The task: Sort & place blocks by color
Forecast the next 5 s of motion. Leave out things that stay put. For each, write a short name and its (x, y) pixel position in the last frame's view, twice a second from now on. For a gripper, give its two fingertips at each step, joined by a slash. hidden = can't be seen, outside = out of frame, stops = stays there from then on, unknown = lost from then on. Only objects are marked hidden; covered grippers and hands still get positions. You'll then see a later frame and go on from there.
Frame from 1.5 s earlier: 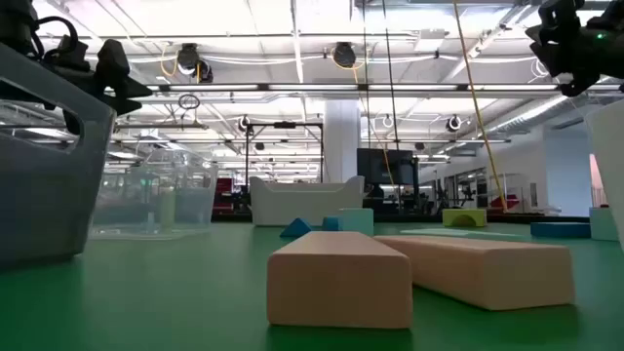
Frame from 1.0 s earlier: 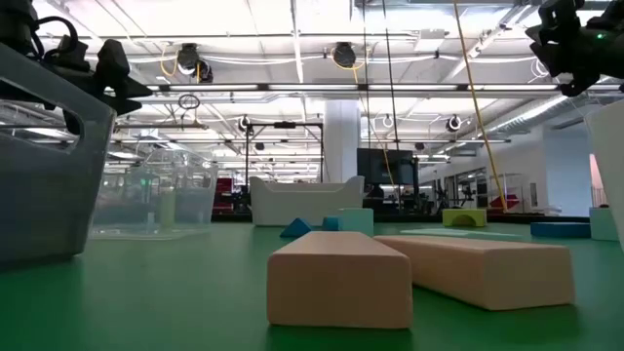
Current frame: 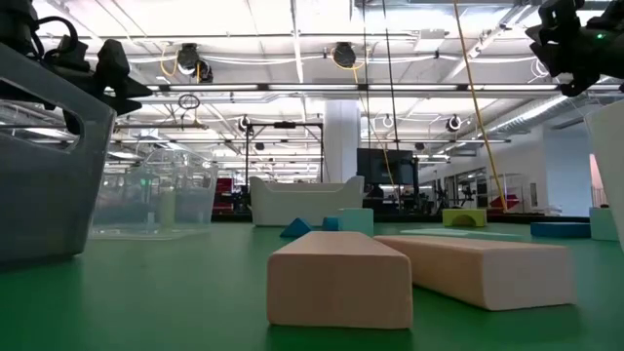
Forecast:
robot's left gripper: (143, 104)/(153, 92) (143, 104)/(153, 92) (143, 104)/(153, 92) (143, 104)/(153, 92) (143, 104)/(153, 92) (142, 104)/(152, 93) (143, 102)/(152, 88) (144, 109)/(153, 94) (152, 81)/(157, 66) (170, 81)/(179, 70) (174, 111)/(190, 103)

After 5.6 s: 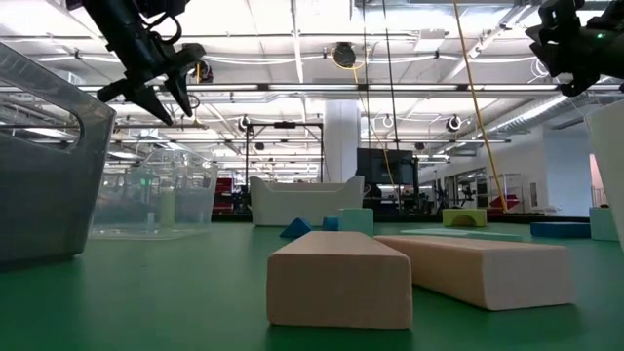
green cylinder block: (167, 209) (167, 209) (167, 209) (167, 209) (167, 209) (167, 209) (175, 198) (215, 145) (249, 80) (215, 104) (162, 149)
robot's left gripper: (174, 125)/(192, 117) (187, 122)/(205, 112) (182, 172)/(203, 166) (159, 176)/(187, 174) (157, 196)/(184, 196) (158, 208)/(175, 209) (172, 202)/(185, 201) (217, 146)/(228, 140) (257, 78)/(264, 66) (216, 48)/(219, 28) (112, 112)/(120, 100)

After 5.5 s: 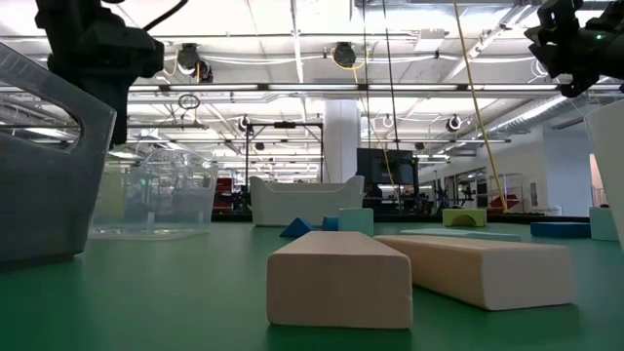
green cylinder block: (110, 195) (141, 217) (148, 217) (154, 217) (159, 217) stops
robot's left gripper: (110, 151)/(123, 146) (125, 132)/(142, 120) (222, 7)/outside outside outside (250, 0)/outside (245, 22)/(251, 5) (244, 26)/(250, 10) (243, 32)/(249, 16) (241, 35)/(248, 20) (238, 42)/(245, 28)
robot's right gripper: (519, 42)/(524, 53) (519, 42)/(524, 53) (519, 42)/(524, 53) (523, 37)/(527, 49) (519, 6)/(517, 22) (468, 24)/(472, 36) (430, 77)/(436, 87) (448, 146)/(460, 153) (454, 179)/(457, 181) (453, 209)/(452, 207) (468, 229)/(468, 225)

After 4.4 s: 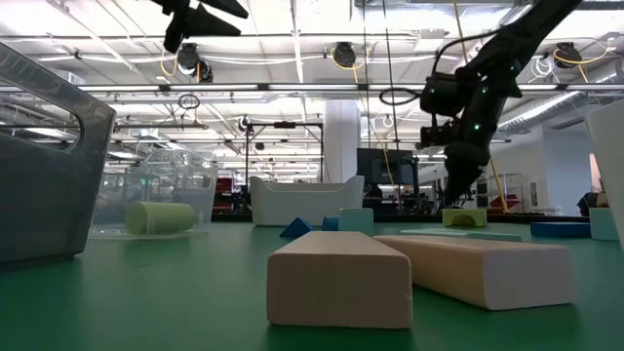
green arch block: (464, 217) (464, 218) (450, 199) (417, 149) (365, 23) (346, 13) (328, 20) (310, 27) (299, 30) (299, 31) (298, 40)
robot's left gripper: (242, 33)/(249, 18) (238, 42)/(245, 28) (238, 43)/(244, 28) (243, 35)/(250, 19) (281, 21)/(288, 10) (291, 25)/(305, 3) (288, 43)/(306, 34) (290, 41)/(309, 32) (291, 45)/(308, 38) (295, 46)/(305, 43) (296, 57)/(304, 54)
robot's right gripper: (451, 203)/(451, 202) (465, 226)/(463, 222) (470, 227)/(471, 227) (403, 141)/(404, 143) (355, 25)/(355, 29) (338, 18)/(338, 22) (302, 25)/(304, 29) (300, 35)/(302, 39) (296, 36)/(298, 40) (292, 32)/(294, 37) (287, 41)/(289, 45)

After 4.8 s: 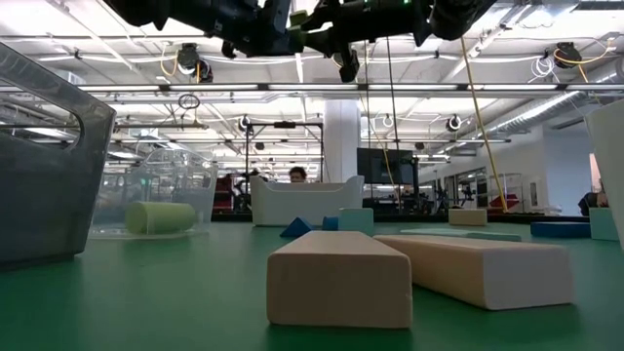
green arch block: (298, 30) (297, 56) (321, 89) (316, 85) (319, 89) (313, 95) (295, 108) (216, 112) (144, 127) (122, 163) (127, 192)
robot's left gripper: (296, 48)/(303, 46) (291, 76)/(302, 72) (298, 86)/(304, 82) (311, 72)/(315, 66) (322, 75)/(324, 68) (320, 80)/(323, 73) (305, 112)/(311, 103) (237, 110)/(241, 95) (138, 139)/(142, 130) (136, 149)/(143, 141) (128, 152)/(146, 135)
robot's right gripper: (292, 36)/(293, 40) (293, 64)/(295, 67) (313, 99)/(313, 100) (307, 91)/(307, 92) (309, 94)/(309, 96) (326, 94)/(326, 102) (402, 105)/(405, 110) (453, 168)/(462, 167) (455, 194)/(466, 194) (465, 206)/(479, 206) (473, 218)/(487, 218)

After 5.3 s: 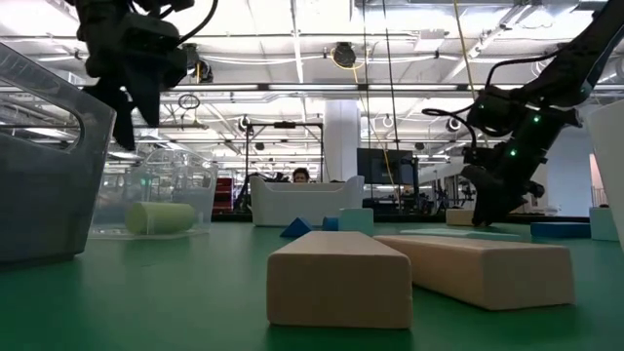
plain wooden rectangular block: (465, 217) (438, 185) (399, 118) (365, 43) (340, 55) (322, 61) (314, 58) (291, 58) (234, 59) hidden hidden
robot's left gripper: (134, 150)/(158, 128) (226, 110)/(246, 71) (282, 42)/(287, 17) (284, 33)/(289, 22) (304, 52)/(301, 41) (320, 68)/(311, 59) (326, 59)/(321, 53) (323, 69)/(323, 62) (247, 71)/(246, 47) outside outside
robot's right gripper: (485, 227)/(492, 227) (452, 199)/(459, 204) (401, 86)/(402, 99) (372, 38)/(371, 54) (354, 39)/(353, 58) (335, 51)/(335, 69) (332, 48)/(331, 70) (347, 34)/(344, 66) (378, 40)/(373, 72) (397, 116)/(395, 137) (391, 128)/(390, 143)

